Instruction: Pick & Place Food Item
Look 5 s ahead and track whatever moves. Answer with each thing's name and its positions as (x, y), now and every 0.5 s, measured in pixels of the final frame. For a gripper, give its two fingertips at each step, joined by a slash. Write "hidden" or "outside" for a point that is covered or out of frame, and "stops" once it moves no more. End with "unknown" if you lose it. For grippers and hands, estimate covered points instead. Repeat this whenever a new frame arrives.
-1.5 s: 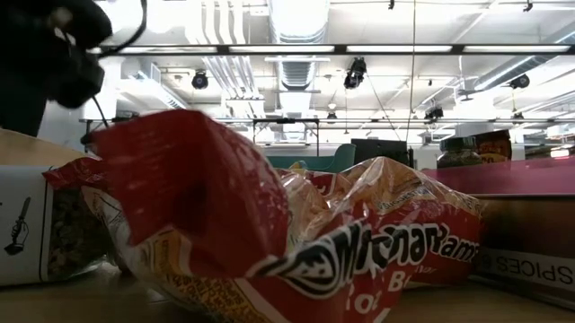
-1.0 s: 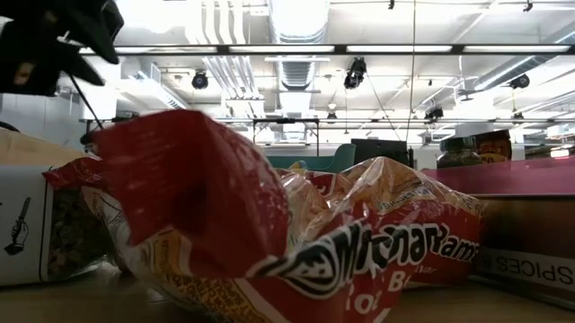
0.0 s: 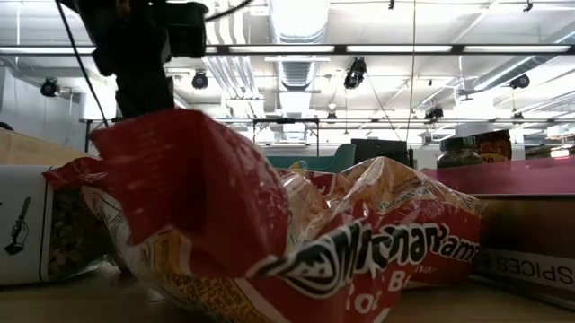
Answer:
orange ramen packet: hidden hidden hidden hidden hidden hidden hidden (277, 183) (285, 137) (266, 87) (257, 98)
robot's left gripper: (172, 132)/(169, 117) (213, 151)/(201, 151) (215, 184)/(202, 200) (219, 176)/(213, 194) (211, 198)/(203, 214) (209, 201)/(202, 213) (206, 202)/(205, 202) (235, 168)/(235, 168) (261, 115)/(261, 115) (260, 52)/(260, 52) (257, 76)/(257, 76)

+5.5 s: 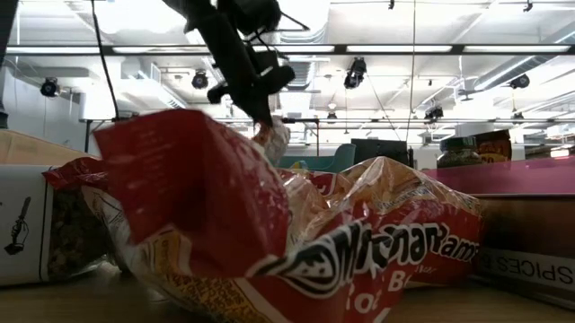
orange ramen packet: (270, 144) (274, 163) (270, 172) stops
robot's left gripper: (269, 124)/(269, 124) (275, 145)/(275, 145) (269, 158)/(269, 158) (267, 157)/(276, 155) (264, 138)/(281, 132) (266, 93)/(280, 75) (252, 59)/(258, 28) (246, 62)/(252, 32) (238, 72)/(245, 43) (238, 66)/(244, 36) (236, 63)/(241, 32)
robot's right gripper: outside outside outside outside outside outside outside outside/(446, 2) outside/(447, 31) outside/(500, 104) outside/(484, 122)

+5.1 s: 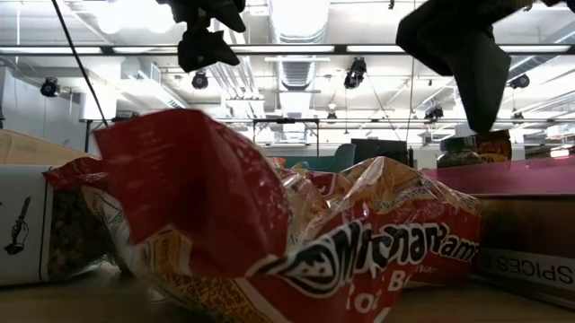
black pepper spice tin: (534, 249) (534, 249) (532, 248) (510, 170) (476, 14) hidden hidden hidden hidden hidden hidden
robot's left gripper: (236, 62)/(241, 31) (232, 64)/(236, 33) (227, 67)/(231, 36) (224, 64)/(227, 31) (248, 19)/outside outside outside outside outside outside outside
robot's right gripper: outside/(487, 134) outside/(507, 219) outside/(538, 258) outside/(529, 206) (547, 24)/(464, 59) outside outside/(335, 1) outside/(329, 4) outside/(318, 1) outside outside

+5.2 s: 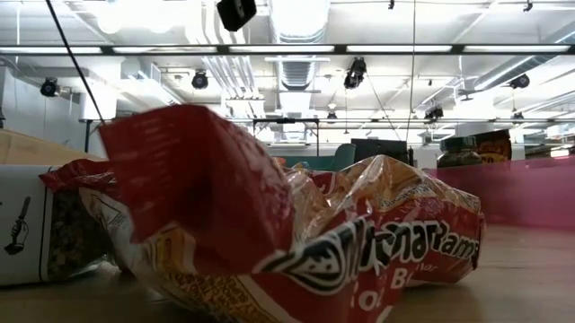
black pepper spice tin: hidden hidden hidden hidden hidden hidden hidden (468, 24) (504, 74) (540, 123) (546, 153)
robot's right gripper: outside outside outside outside outside outside outside (478, 17)/(485, 25) (549, 60)/(561, 65) (553, 114)/(567, 116) (554, 139)/(567, 140)

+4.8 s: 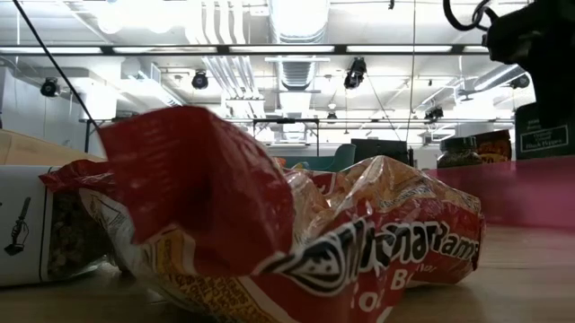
black pepper spice tin: (548, 142) (544, 169) (543, 184) stops
robot's left gripper: outside outside outside outside outside outside (183, 83)/(193, 65) (169, 165)/(173, 167) (154, 197)/(150, 205) (160, 214)/(154, 218) (156, 220)/(154, 221)
robot's right gripper: (553, 128)/(567, 130) (550, 156)/(563, 155) (546, 168)/(564, 165) (542, 168)/(560, 166) (537, 169)/(561, 167) (528, 136)/(561, 138) (474, 63)/(500, 75) (463, 57)/(487, 70) stops

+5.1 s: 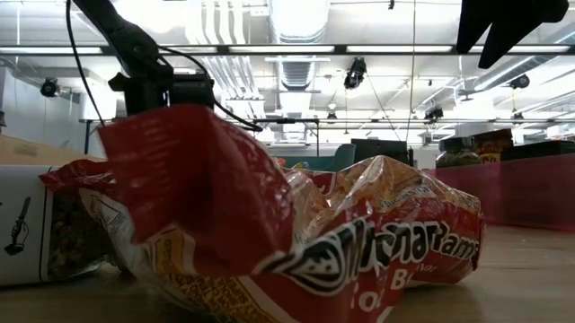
dark spoon: hidden hidden hidden hidden (82, 107) (71, 78) (35, 91) (32, 137) hidden hidden hidden
robot's left gripper: (156, 220)/(154, 221) (157, 216)/(157, 216) (157, 201)/(157, 201) (151, 162)/(151, 162) (116, 114)/(116, 114) (90, 85)/(90, 85) (37, 93)/(37, 93) (28, 137)/(28, 137) (18, 201)/(18, 201) (12, 217)/(12, 217) (2, 209)/(30, 207)
robot's right gripper: (463, 55)/(483, 69) (463, 55)/(482, 69) (464, 56)/(482, 69) (464, 56)/(481, 69) (464, 56)/(480, 69) (463, 56)/(480, 69) (447, 54)/(460, 64) (427, 57)/(439, 62) (409, 67)/(421, 69) (393, 60)/(405, 65) (387, 61)/(401, 66)

